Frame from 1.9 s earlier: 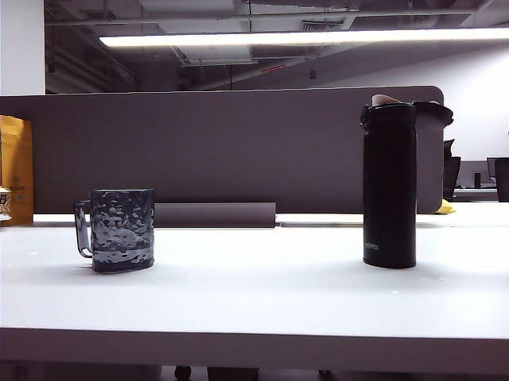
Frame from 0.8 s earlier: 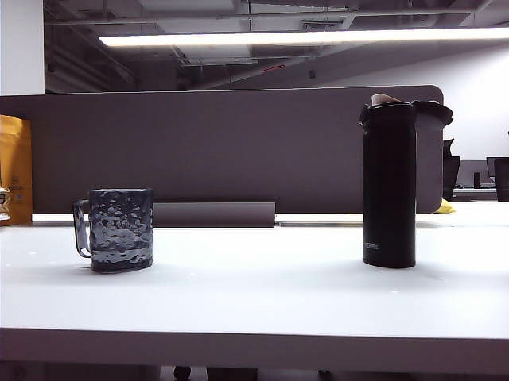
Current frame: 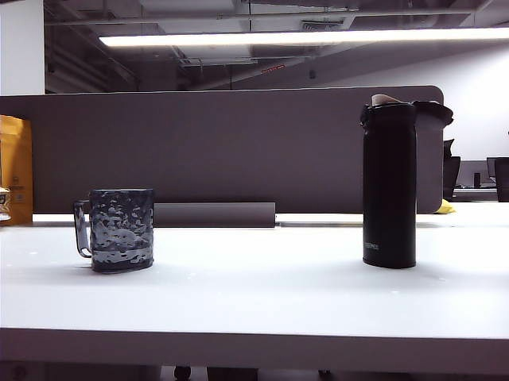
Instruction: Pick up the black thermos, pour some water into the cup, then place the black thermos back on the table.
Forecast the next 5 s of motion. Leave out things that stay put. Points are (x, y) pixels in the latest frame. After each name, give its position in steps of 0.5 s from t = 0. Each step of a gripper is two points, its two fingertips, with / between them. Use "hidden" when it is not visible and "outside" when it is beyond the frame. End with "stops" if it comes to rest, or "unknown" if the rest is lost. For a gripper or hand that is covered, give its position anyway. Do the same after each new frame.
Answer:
black thermos: (391, 182) (391, 182) (391, 182) (391, 182) (391, 182) (351, 143) (252, 81) (208, 125) (190, 160) (187, 151) (183, 134)
robot's left gripper: outside (208, 30)/(208, 30) (210, 71)/(212, 69) (202, 74)/(204, 73) (202, 74)/(204, 74) (200, 84)/(202, 83) (94, 53)/(96, 52) (76, 162)/(80, 162) (93, 158)/(96, 158) (80, 171)/(83, 171) (80, 172)/(83, 172)
robot's right gripper: outside (418, 5)/(475, 28) (376, 118)/(432, 130) (364, 156)/(416, 161) (355, 187)/(405, 189) (363, 186)/(398, 187) (234, 85)/(262, 78) (192, 171)/(205, 143) (187, 191)/(195, 158) (187, 173)/(187, 137) (180, 146)/(180, 109)

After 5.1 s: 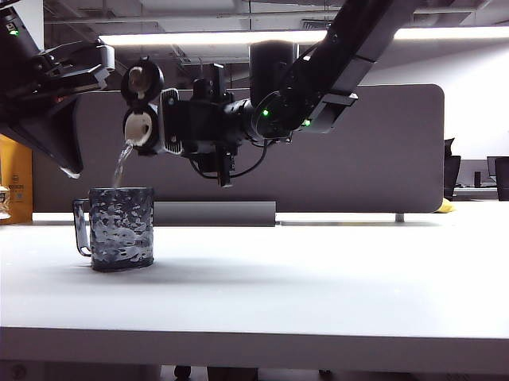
black thermos: (182, 130) (183, 131) (184, 136) (185, 136) (184, 136) (183, 136) (186, 140) (193, 137) (254, 70) (404, 86) (407, 164)
robot's left gripper: (79, 172)/(83, 172) (79, 173)/(82, 172) (76, 175)/(80, 174) (74, 175)/(77, 175) (74, 175)/(77, 174) (74, 175)/(77, 175) (74, 175)/(77, 175) (74, 173)/(77, 173) (109, 34)/(112, 32) (275, 41)/(278, 39) (296, 113)/(298, 112)
robot's right gripper: (181, 150)/(179, 114) (182, 159)/(178, 123) (182, 162)/(178, 126) (185, 162)/(180, 126) (185, 162)/(179, 126) (183, 162)/(178, 126) (186, 169)/(181, 134) (186, 166)/(199, 137) (224, 74)/(256, 68) (378, 89)/(422, 88) (378, 170)/(419, 169)

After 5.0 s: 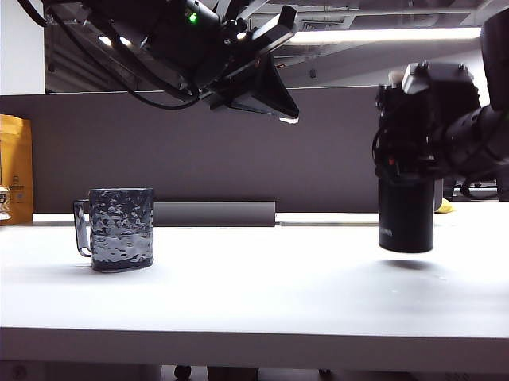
black thermos: (407, 164) (403, 180) stops
robot's left gripper: (296, 113)/(299, 112) (296, 114)/(299, 113) (295, 118)/(297, 117) (262, 77)/(265, 76) outside outside (18, 100)/(20, 97) (36, 142)/(38, 140) (29, 171)/(32, 169) outside outside
robot's right gripper: (378, 166)/(419, 166) (375, 184)/(416, 183) (368, 192)/(423, 191) (424, 73)/(424, 73) outside outside outside outside outside outside outside/(464, 75)

